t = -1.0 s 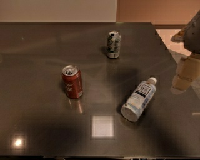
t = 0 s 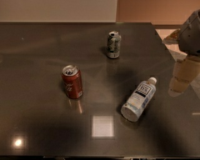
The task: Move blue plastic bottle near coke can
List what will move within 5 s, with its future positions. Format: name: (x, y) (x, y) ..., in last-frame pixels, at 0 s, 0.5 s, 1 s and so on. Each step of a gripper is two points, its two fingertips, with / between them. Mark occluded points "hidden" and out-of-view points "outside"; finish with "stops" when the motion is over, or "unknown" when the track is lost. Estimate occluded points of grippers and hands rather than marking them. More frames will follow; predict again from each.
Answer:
clear plastic bottle with blue and white label: (139, 100) (139, 100) (139, 100) (139, 100) (139, 100) (139, 100) (139, 100) (135, 97) (124, 94) (110, 97) (98, 101)
robot gripper: (163, 42)/(172, 95) (147, 52)/(168, 102) (131, 63)/(164, 110) (125, 72)/(164, 114) (123, 75)/(166, 112) (126, 80)/(163, 110) (133, 89)/(152, 105) (131, 87)/(147, 101) (121, 84)/(137, 99) (107, 85)/(124, 101) (95, 89)/(112, 105)

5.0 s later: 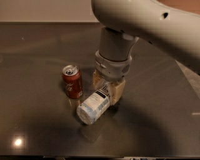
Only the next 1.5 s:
clear plastic bottle with blue and white label: (98, 101) (94, 100) (93, 95) (92, 95)
robot gripper: (95, 89)/(112, 105) (92, 89)/(107, 103) (92, 84)/(105, 98) (82, 76)/(115, 103)

